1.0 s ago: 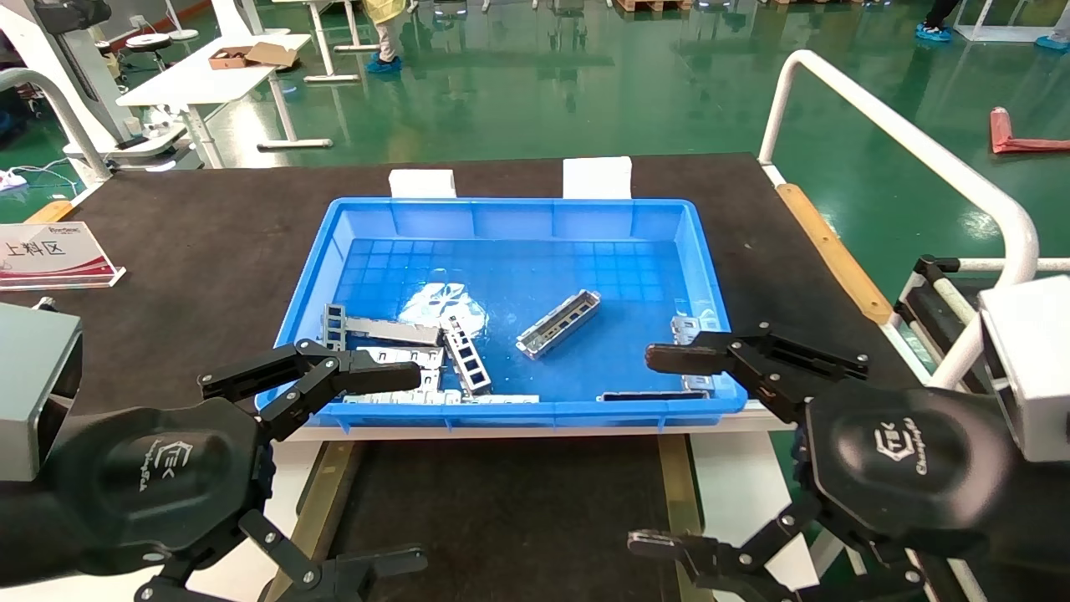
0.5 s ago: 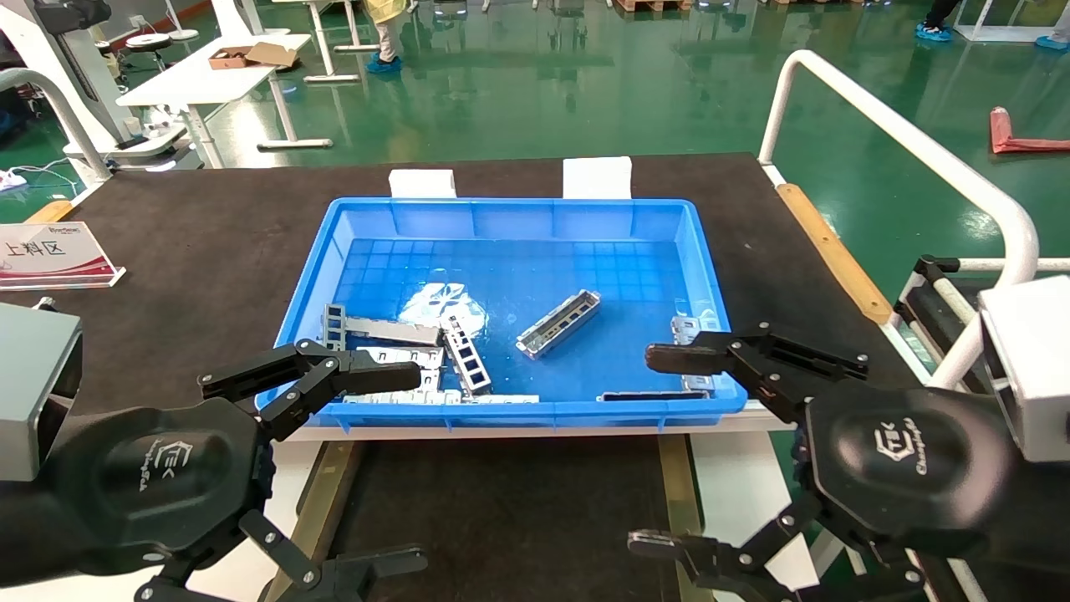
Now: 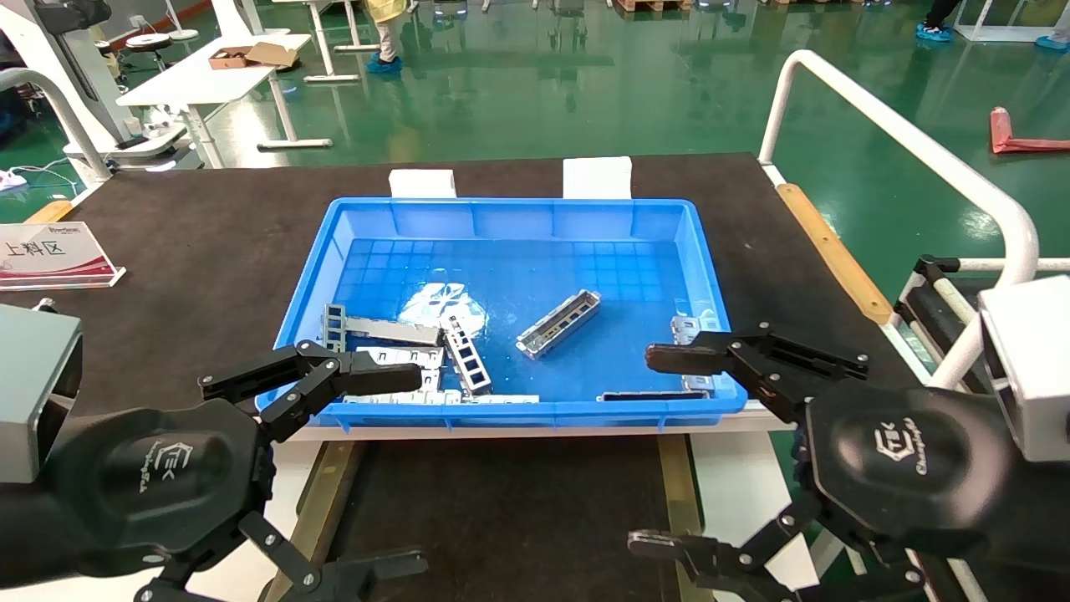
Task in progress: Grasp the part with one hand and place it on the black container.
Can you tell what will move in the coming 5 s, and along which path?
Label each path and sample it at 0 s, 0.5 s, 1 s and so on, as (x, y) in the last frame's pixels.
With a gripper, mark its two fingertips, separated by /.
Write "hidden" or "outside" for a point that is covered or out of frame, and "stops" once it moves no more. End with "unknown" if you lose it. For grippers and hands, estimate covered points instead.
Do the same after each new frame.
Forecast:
slotted metal part: (558, 323) (558, 323) (558, 323) (558, 323) (558, 323) (558, 323) (558, 323) (562, 309) (594, 286) (608, 387) (580, 544)
robot's left gripper: (415, 534)/(412, 391) (479, 463)/(462, 350) (549, 365)/(518, 296) (569, 344)/(535, 293) (560, 341)/(524, 296) (562, 348)/(526, 309) (557, 345)/(532, 320) (556, 317)/(544, 306) (582, 302)/(573, 290) (579, 413)/(573, 394) (558, 570)/(549, 553)
robot's right gripper: (700, 525)/(702, 382) (700, 525)/(702, 382) (700, 525)/(702, 382) (700, 525)/(702, 382) (700, 525)/(702, 382) (695, 517)/(697, 386) (680, 490)/(683, 404) (672, 458)/(673, 429) (671, 447)/(671, 439) stops

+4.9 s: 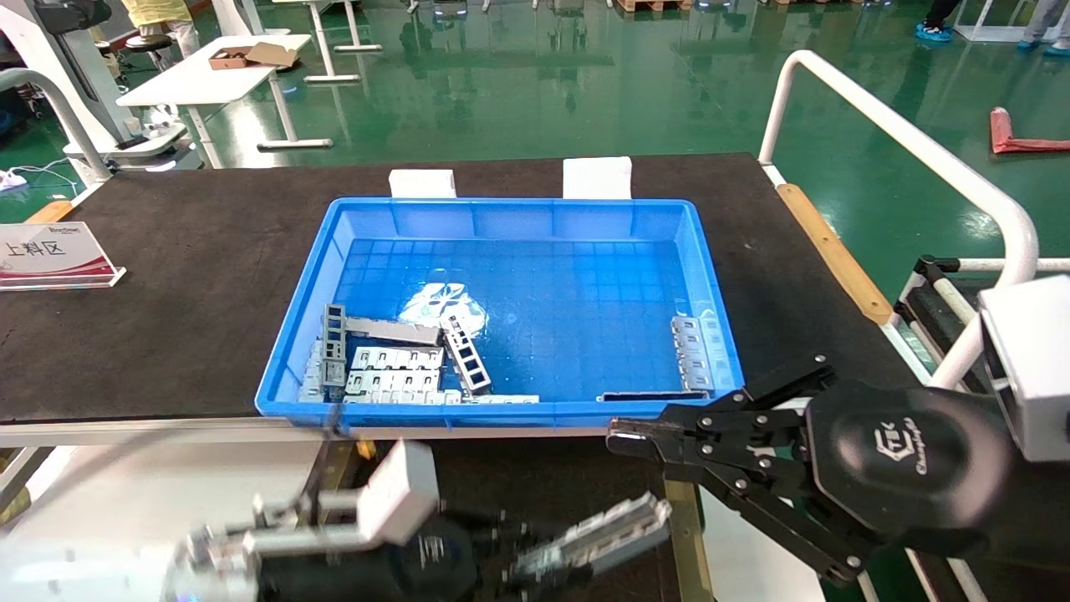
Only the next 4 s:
slotted metal part: (592, 542) (533, 555) (528, 516) (525, 493) (525, 503) stops
robot's left gripper: (564, 551)/(556, 533) (528, 566)/(516, 558) (525, 517)/(513, 515) (528, 504)/(515, 505) (526, 513)/(513, 515) (530, 514)/(511, 517) (534, 523)/(497, 519) (528, 565)/(481, 537) (496, 599)/(454, 548)
robot's right gripper: (671, 447)/(671, 439) (671, 447)/(671, 439) (671, 447)/(671, 439) (671, 447)/(671, 439) (671, 447)/(671, 439) (671, 455)/(672, 432) (678, 484)/(681, 408) (692, 514)/(695, 388) (700, 525)/(702, 382)

